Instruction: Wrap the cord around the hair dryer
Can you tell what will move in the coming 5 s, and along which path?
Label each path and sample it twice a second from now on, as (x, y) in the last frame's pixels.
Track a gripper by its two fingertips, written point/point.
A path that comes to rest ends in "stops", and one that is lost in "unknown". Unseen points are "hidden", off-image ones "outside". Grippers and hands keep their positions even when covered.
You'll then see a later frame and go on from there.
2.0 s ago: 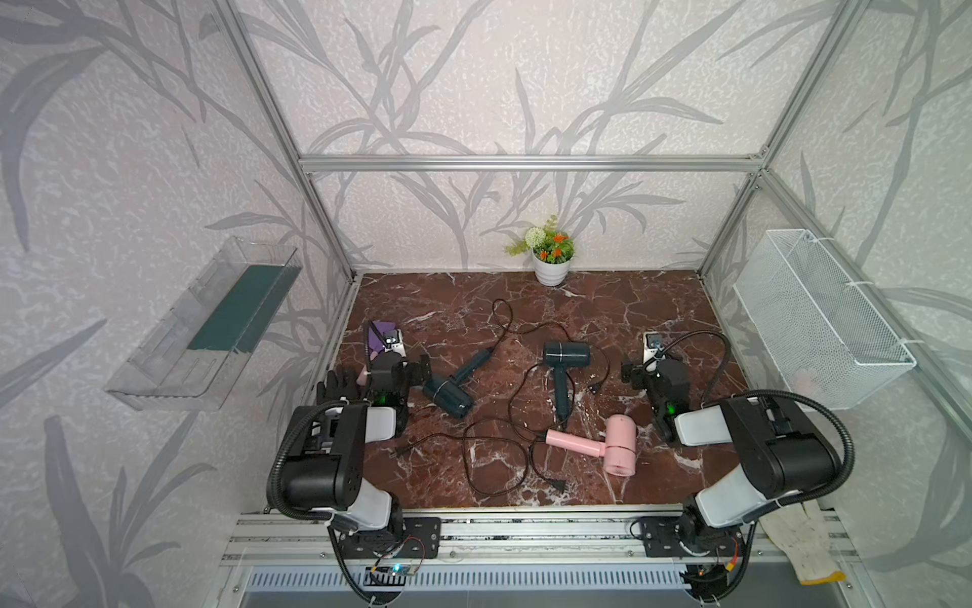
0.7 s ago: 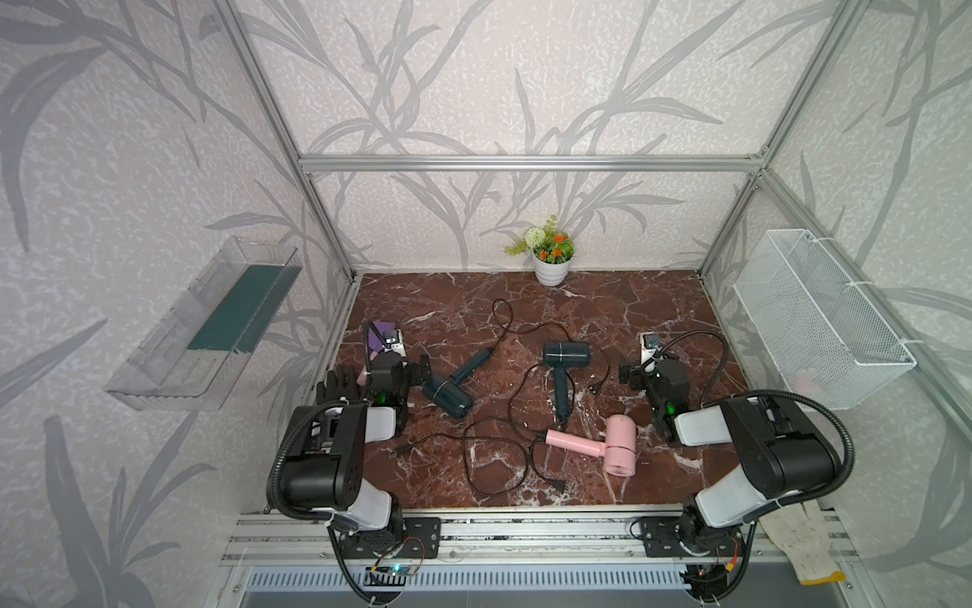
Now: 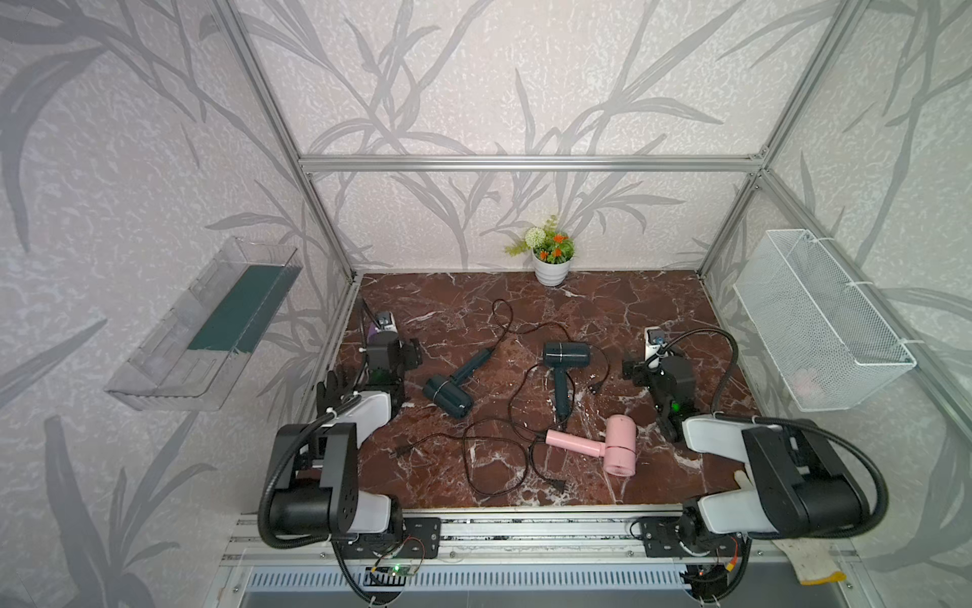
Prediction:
dark teal hair dryer: (565, 368) (565, 368) (565, 368) (564, 368) (564, 368) (548, 362) (508, 327) (505, 346) (502, 352) (498, 352) (493, 351)
black power cord: (535, 424) (535, 424) (535, 424) (535, 424) (535, 424) (539, 421) (557, 401) (560, 403) (561, 401) stops
left gripper: (416, 340)/(396, 340) (398, 309)/(383, 306) (443, 391)/(434, 372) (449, 391)/(439, 372) (454, 392)/(444, 371) (456, 383)/(444, 363) (452, 342)/(447, 317) (474, 346)/(470, 320) (485, 353)/(480, 327) (491, 357)/(486, 332) (497, 361)/(492, 337)
right gripper: (624, 360)/(641, 357) (644, 321)/(656, 309) (588, 394)/(598, 378) (574, 391)/(588, 380) (561, 388)/(577, 382) (548, 381)/(564, 375) (528, 352)/(536, 342) (526, 364)/(529, 353) (542, 369)/(544, 356) (560, 369)/(564, 354) (578, 369)/(584, 353)

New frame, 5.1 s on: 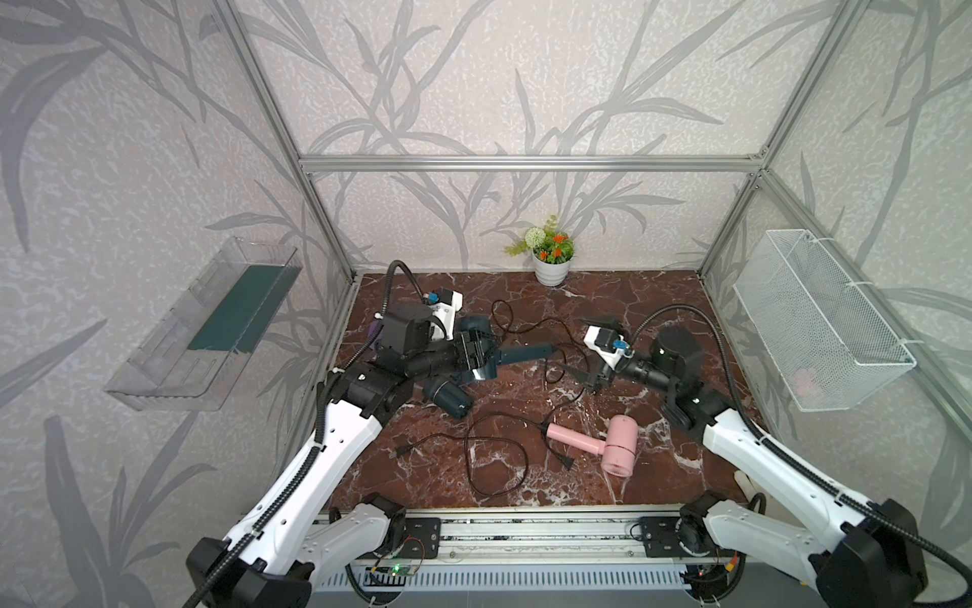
dark teal hair dryer: (492, 351) (488, 248) (478, 198) (481, 190) (474, 184) (480, 216) (492, 289) (495, 315) (497, 289) (501, 262) (503, 263)
black power cord: (563, 394) (568, 345) (573, 315) (571, 312) (568, 307) (554, 318) (581, 332) (579, 340) (564, 350) (566, 361) (570, 359)
left gripper: (498, 362)/(494, 337) (497, 258)/(489, 234) (484, 207)/(478, 182) (489, 199)/(483, 173) (480, 192)/(474, 167) (489, 222)/(481, 201) (498, 291)/(493, 271) (500, 318)/(495, 298) (503, 293)/(497, 273) (508, 267)/(501, 247) (509, 270)/(503, 248)
right gripper: (582, 369)/(588, 353) (565, 378)/(577, 366) (559, 347)/(574, 340) (548, 374)/(563, 371) (560, 365)/(569, 360) (539, 365)/(544, 360) (559, 338)/(562, 333) (557, 337)/(560, 333) (552, 372)/(556, 365) (563, 389)/(568, 381) (560, 341)/(569, 337)

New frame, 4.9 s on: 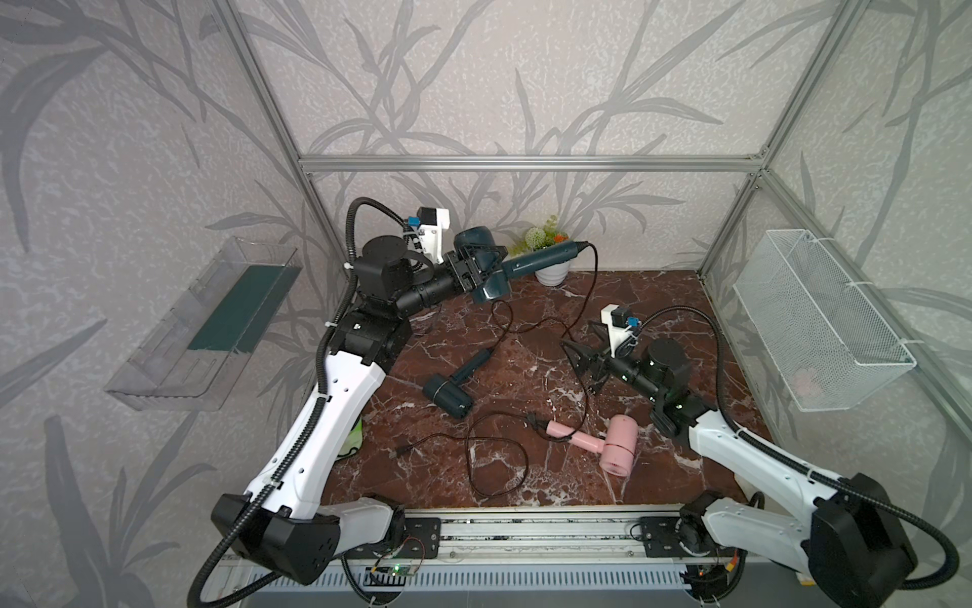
dark teal hair dryer: (503, 263) (503, 264) (503, 264) (526, 306) (530, 307) (526, 289) (517, 311) (515, 324) (517, 326) (520, 317) (518, 293)
black power cord: (571, 360) (568, 356) (566, 356) (573, 375) (574, 375) (569, 370) (569, 380) (573, 385) (574, 386) (572, 378) (563, 362)
left gripper: (509, 269)/(503, 248) (509, 272)/(503, 249) (509, 272)/(503, 251) (527, 307)/(523, 287) (530, 309)/(527, 290) (528, 292)/(522, 272) (521, 313)/(516, 292) (517, 326)/(514, 306) (520, 324)/(518, 311) (522, 315)/(519, 303) (519, 296)/(515, 283)
right gripper: (560, 345)/(569, 340) (556, 327)/(569, 324) (557, 327)/(567, 324) (587, 334)/(593, 329) (576, 340)/(582, 334) (548, 356)/(553, 350) (553, 347)/(555, 340) (567, 344)/(568, 337) (586, 341)/(587, 335) (581, 343)/(583, 337) (565, 340)/(568, 336)

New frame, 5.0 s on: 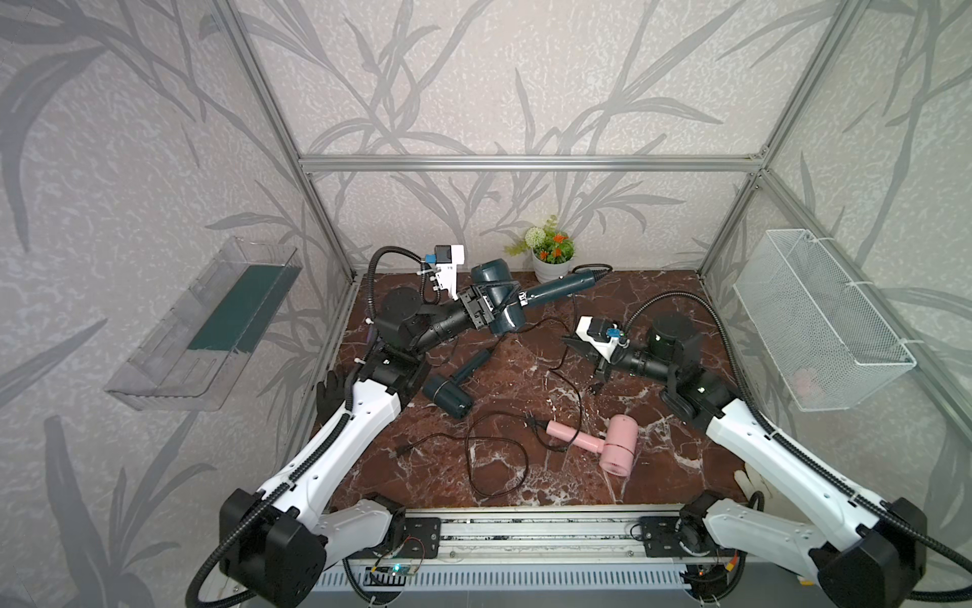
dark teal hair dryer: (518, 293) (513, 277) (509, 266) (498, 271) (490, 295) (510, 341) (525, 344) (530, 337) (534, 337) (534, 348) (541, 353)
black power cord: (563, 362) (551, 347) (553, 340) (549, 341) (561, 337) (591, 350) (602, 363) (603, 371) (607, 370) (592, 358) (592, 349)
left gripper: (519, 296)/(515, 283) (512, 278)/(506, 264) (507, 268)/(501, 254) (503, 276)/(495, 260) (499, 301)/(493, 285) (513, 342)/(512, 323) (526, 341)/(524, 329) (531, 330)/(528, 320) (534, 333)/(533, 320) (534, 344)/(536, 328) (541, 349)/(541, 335)
right gripper: (565, 340)/(568, 336) (542, 357)/(545, 353) (528, 366)/(533, 360) (537, 383)/(541, 377) (562, 358)/(565, 353) (583, 316)/(587, 312) (589, 323)/(592, 319) (609, 356)/(612, 350) (609, 354)/(612, 348) (591, 333)/(594, 326) (585, 308)/(587, 302)

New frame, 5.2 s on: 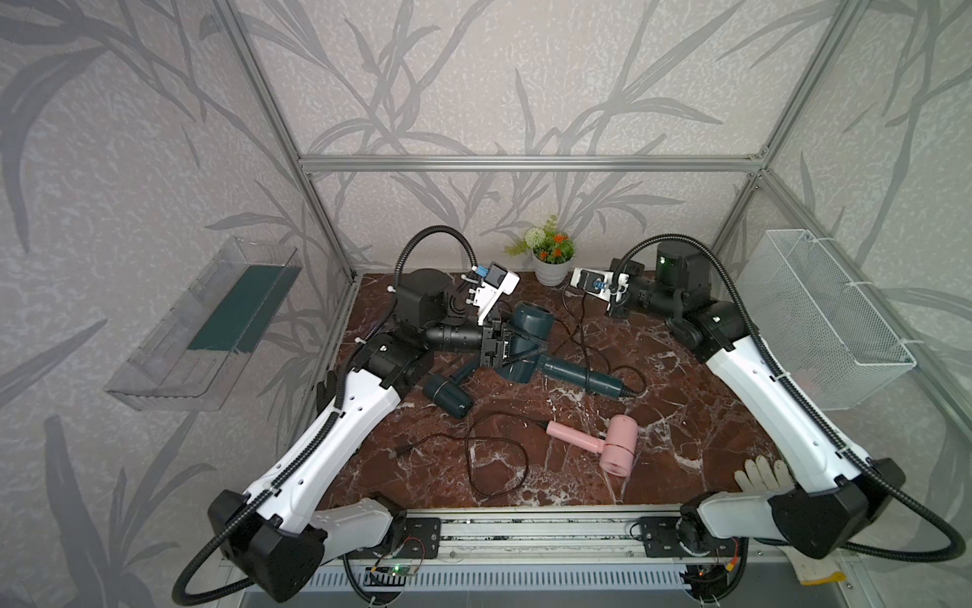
dark teal hair dryer: (544, 356) (525, 316) (503, 287) (501, 315) (518, 344) (526, 330) (523, 314) (509, 309) (498, 298) (469, 288) (471, 293)
black power cord: (592, 345) (594, 336) (551, 316) (558, 344) (581, 350) (584, 348) (579, 346) (573, 344) (559, 334) (543, 316) (535, 319)
left gripper: (544, 351)/(544, 337) (519, 315)/(513, 306) (501, 290)/(492, 280) (509, 320)/(502, 304) (519, 344)/(516, 332) (522, 328)/(518, 317) (516, 310)/(509, 300) (500, 302)/(491, 293) (488, 289)/(478, 281) (457, 286)/(443, 279) (465, 295)/(449, 285)
right gripper: (583, 298)/(585, 292) (583, 327)/(585, 321) (553, 375)/(554, 369) (559, 333)/(562, 329) (577, 313)/(578, 307) (577, 327)/(579, 321) (571, 343)/(574, 337) (563, 350)/(566, 344) (551, 348)/(554, 342) (545, 345)/(548, 339) (539, 342)/(542, 336)

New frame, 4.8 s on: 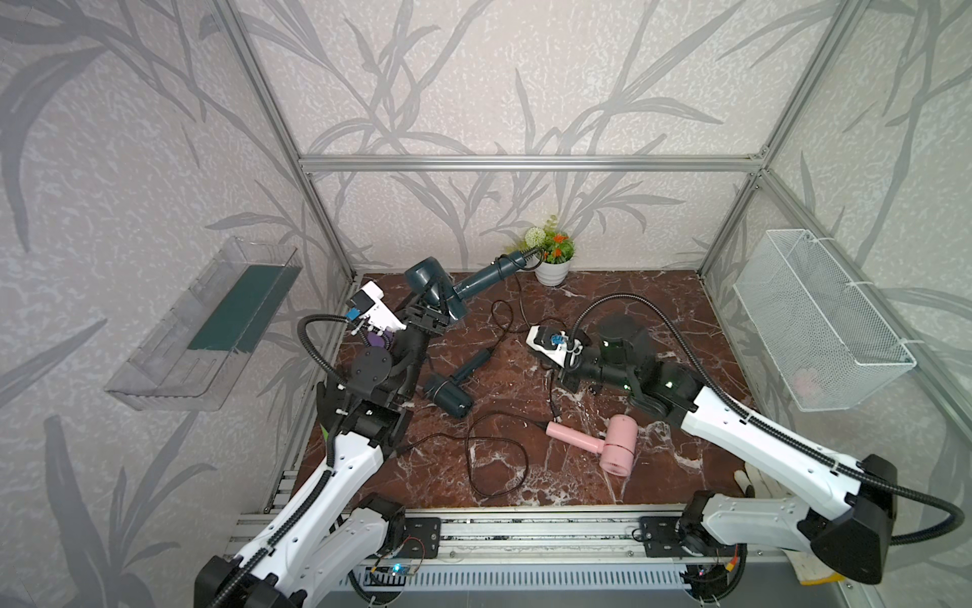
dark teal hair dryer: (457, 287) (492, 302) (501, 342) (515, 321) (525, 316) (522, 303) (518, 294) (506, 276) (488, 259) (477, 247) (485, 270)
black power cord: (528, 310) (544, 333) (560, 356) (577, 347) (585, 347) (587, 341) (585, 331) (580, 309) (568, 292) (553, 278) (557, 292)
left gripper: (448, 289)/(431, 280) (491, 304)/(475, 292) (500, 340)/(489, 327) (509, 312)/(500, 302) (512, 301)/(504, 293) (508, 288)/(500, 281) (505, 277)/(497, 270) (491, 261)/(483, 253) (473, 246)/(464, 238) (464, 240)/(454, 231) (475, 259)/(466, 250)
right gripper: (536, 359)/(539, 353) (542, 316)/(545, 310) (556, 309)/(559, 302) (577, 319)/(579, 313) (573, 318)/(576, 310) (564, 354)/(574, 343) (558, 373)/(575, 357) (554, 385)/(572, 370) (554, 389)/(567, 375) (543, 399)/(552, 386) (564, 373)/(573, 360)

